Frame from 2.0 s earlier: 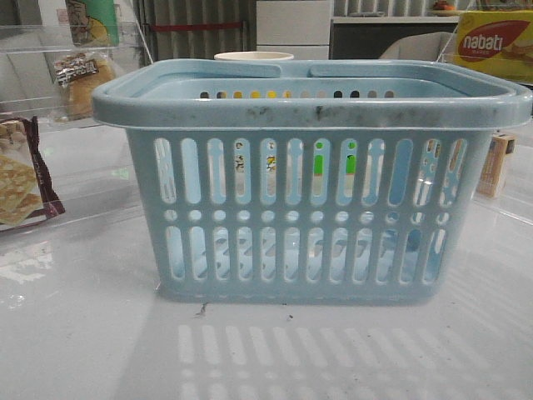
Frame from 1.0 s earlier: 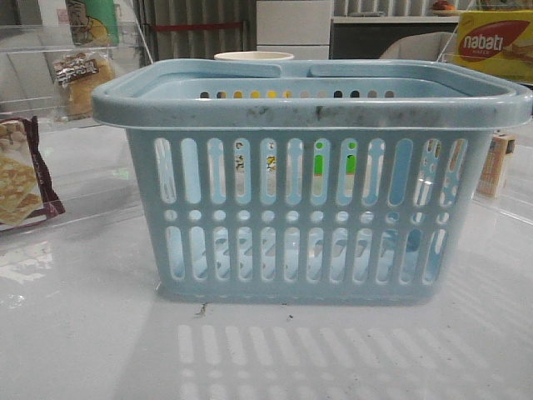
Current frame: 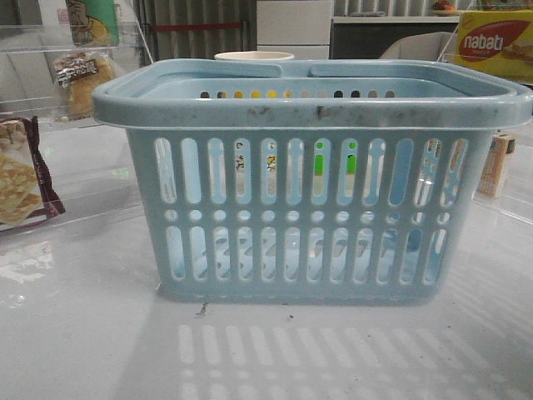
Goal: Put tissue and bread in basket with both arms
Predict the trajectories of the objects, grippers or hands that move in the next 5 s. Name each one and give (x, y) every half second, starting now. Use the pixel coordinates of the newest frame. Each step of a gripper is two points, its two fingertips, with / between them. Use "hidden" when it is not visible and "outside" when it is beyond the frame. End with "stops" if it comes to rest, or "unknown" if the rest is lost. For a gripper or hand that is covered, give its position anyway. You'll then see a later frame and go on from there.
black tissue pack: hidden hidden hidden hidden hidden hidden hidden (316, 62) (383, 249) (374, 254) (374, 254)
right gripper: outside outside outside outside outside outside outside (305, 63)/(341, 62) (311, 22)/(381, 16) outside outside

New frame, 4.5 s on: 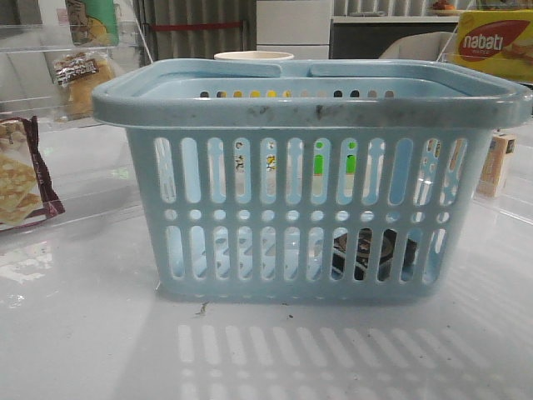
bread in clear wrapper: (84, 84) (84, 84) (84, 84) (84, 84) (84, 84) (78, 43) hidden (260, 25) (262, 124) (252, 203) (252, 203)
left gripper: outside outside outside (20, 35)/(80, 45) (57, 84)/(96, 86) (73, 46)/(90, 31) outside (245, 10)/(263, 2) outside outside outside

